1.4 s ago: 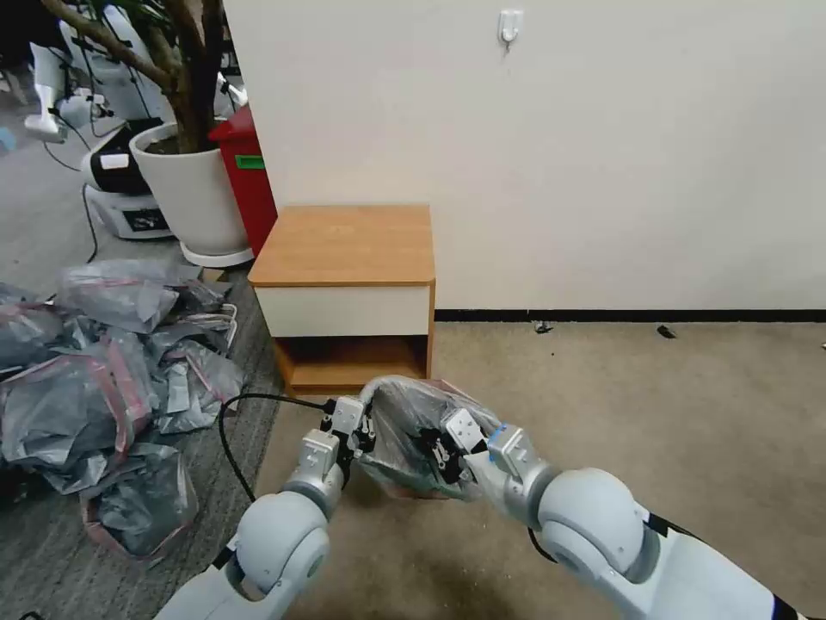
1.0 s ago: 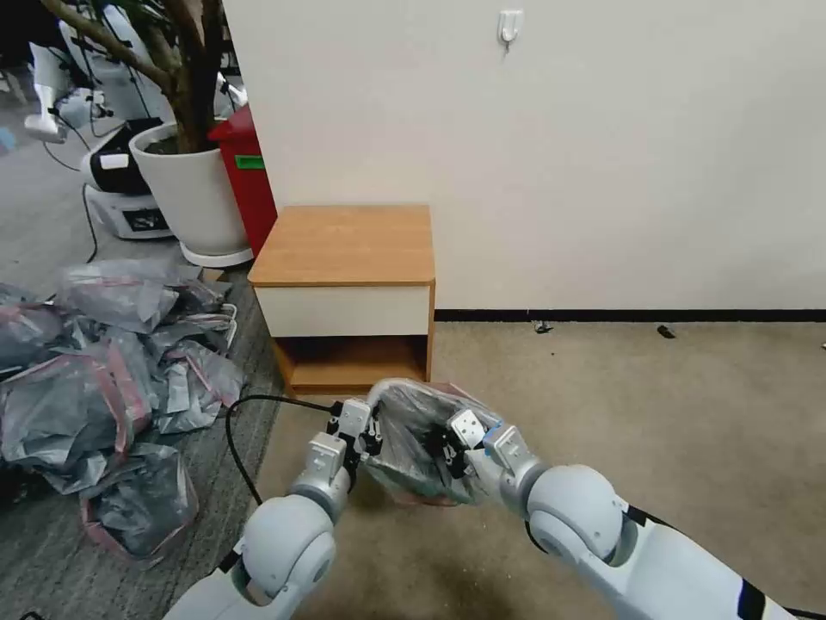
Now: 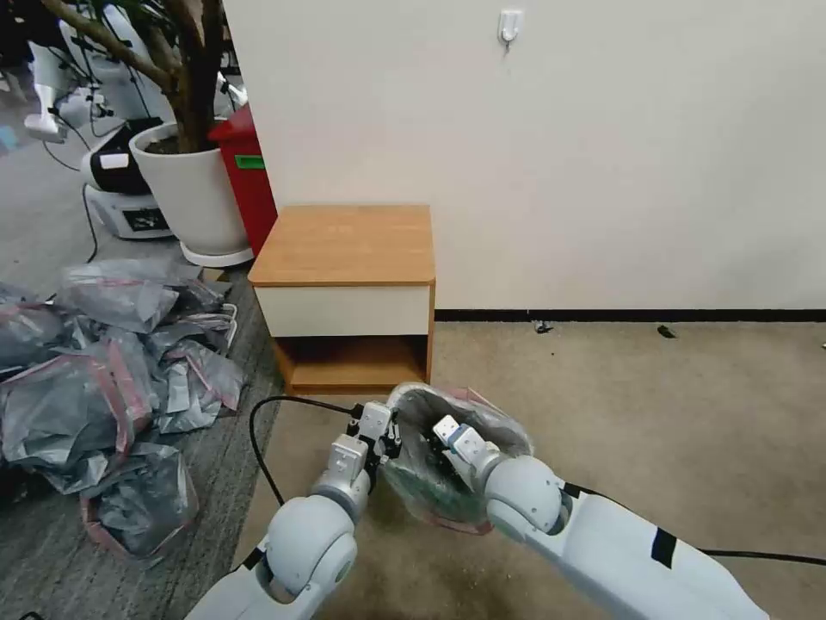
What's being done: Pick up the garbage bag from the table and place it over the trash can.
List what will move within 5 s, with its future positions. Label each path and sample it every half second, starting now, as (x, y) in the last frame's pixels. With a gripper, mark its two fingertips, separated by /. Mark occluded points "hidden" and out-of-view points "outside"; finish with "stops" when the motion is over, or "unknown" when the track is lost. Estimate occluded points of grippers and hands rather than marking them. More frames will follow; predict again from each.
gray garbage bag: (456, 457) (461, 463) (463, 467) (465, 471) (464, 469) (460, 464) (458, 458) (456, 452) (453, 444) (442, 447) (445, 464)
robot's left gripper: (395, 404)/(396, 405) (398, 406)/(399, 406) (401, 408)/(402, 408) (401, 410)/(402, 410) (400, 408)/(401, 408) (396, 404)/(397, 404) (389, 404)/(390, 404) (387, 408)/(388, 408) (379, 420)/(380, 419) (371, 440)/(371, 440) (374, 456)/(375, 455)
robot's right gripper: (437, 435)/(437, 436) (446, 438)/(446, 438) (454, 442)/(454, 442) (451, 443)/(451, 443) (453, 443)/(452, 444) (440, 433)/(440, 433) (450, 425)/(450, 425) (456, 418)/(455, 418) (507, 332)/(507, 332) (525, 311)/(524, 311) (544, 307)/(521, 312)

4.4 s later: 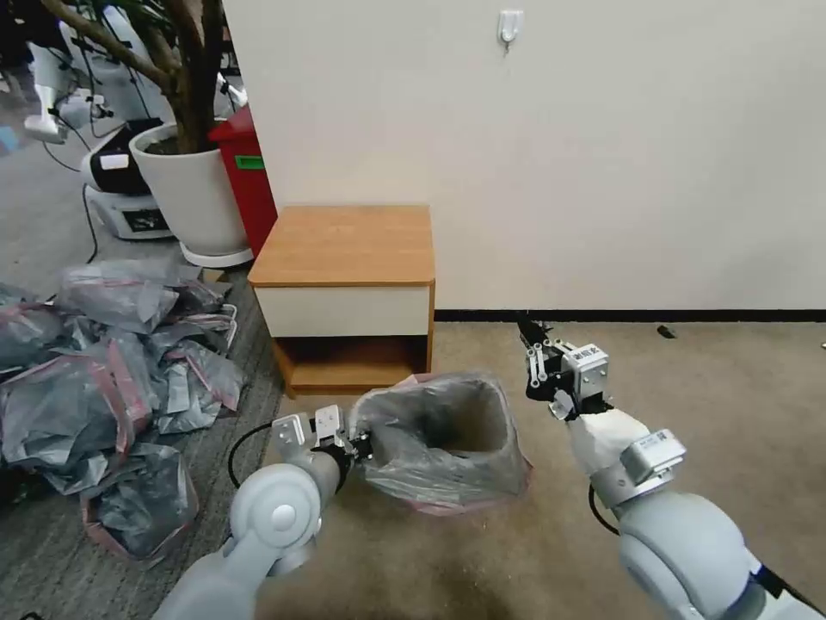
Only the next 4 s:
gray garbage bag: (441, 443) (445, 462) stops
pale green trash can: (436, 446) (440, 464) (439, 470) stops
robot's left gripper: (369, 436)/(370, 435) (374, 454)/(375, 454) (371, 461)/(377, 459) (356, 463)/(389, 454) (331, 435)/(382, 426) (193, 361)/(265, 355) (190, 404)/(259, 395) (211, 410)/(276, 401) (212, 411)/(277, 401)
robot's right gripper: (520, 315)/(519, 315) (541, 307)/(524, 311) (551, 309)/(511, 318) (553, 312)/(513, 321) (568, 316)/(516, 323) (597, 321)/(528, 330) (581, 374)/(523, 384) (605, 380)/(545, 386) (605, 380)/(544, 387)

